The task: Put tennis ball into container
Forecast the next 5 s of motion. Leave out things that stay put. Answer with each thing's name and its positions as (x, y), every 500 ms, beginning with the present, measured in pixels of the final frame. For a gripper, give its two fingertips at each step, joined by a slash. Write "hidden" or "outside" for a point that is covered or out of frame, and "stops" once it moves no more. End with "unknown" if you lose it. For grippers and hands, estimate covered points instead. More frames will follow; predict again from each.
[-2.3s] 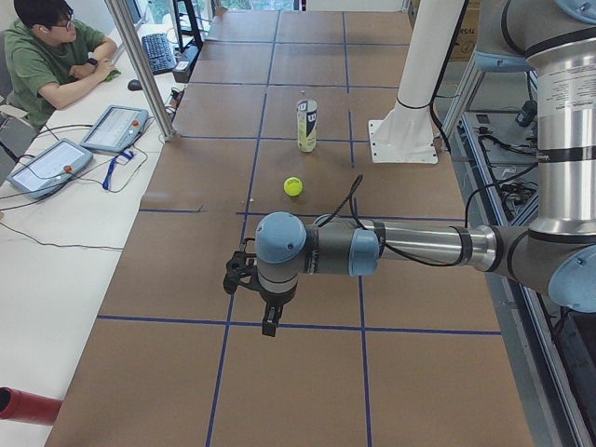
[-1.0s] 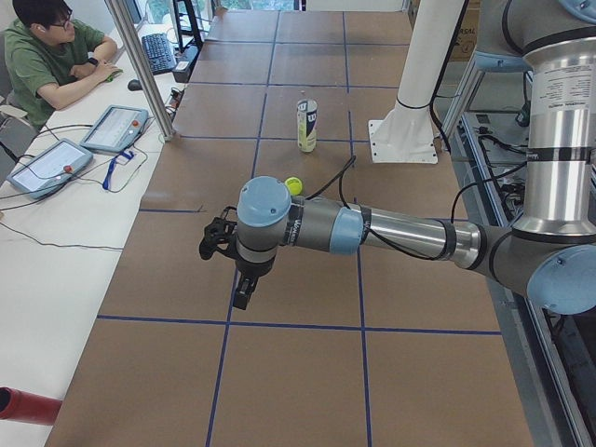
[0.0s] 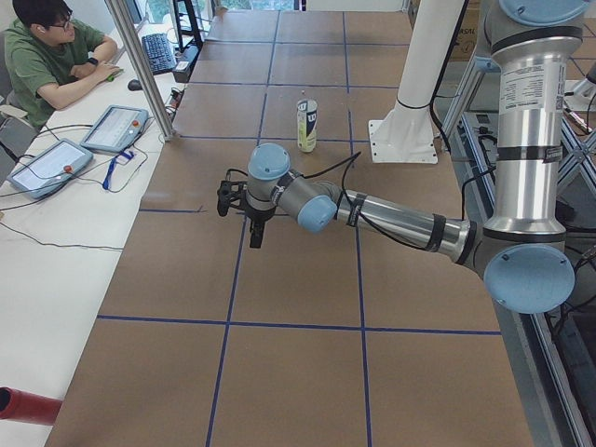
yellow tennis ball: hidden hidden (293, 186) (293, 186) (293, 186) (293, 185) (294, 169) (297, 145) (300, 120) (303, 96) (305, 100)
robot gripper: (255, 248)/(256, 237) (270, 225)/(270, 216) (285, 203)/(284, 194) (291, 197)/(289, 188) (295, 196)/(291, 186) (297, 193)/(292, 184) (298, 176)/(293, 168) (301, 152)/(296, 144) (305, 126)/(299, 119) (309, 101)/(301, 94) (311, 99)/(303, 91)

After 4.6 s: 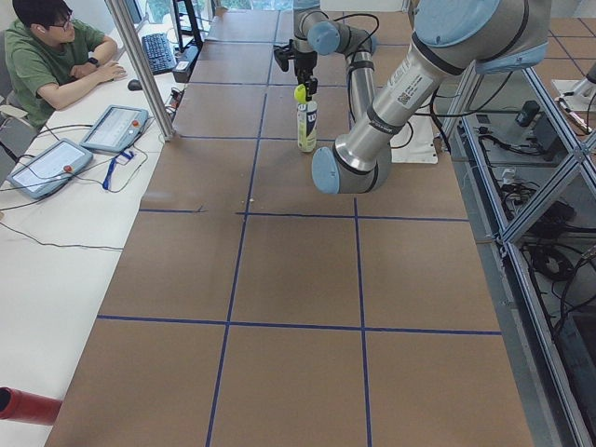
yellow tennis ball: (304, 93) (305, 101) (306, 109) stops
robot gripper: (309, 99)/(302, 91) (312, 99)/(303, 91) (312, 101)/(303, 92) (288, 123)/(282, 114) (264, 144)/(261, 136) (240, 198)/(235, 192) (236, 259)/(230, 253) (253, 303)/(250, 295) (270, 346)/(271, 336) (270, 353)/(271, 343) (270, 360)/(272, 350)

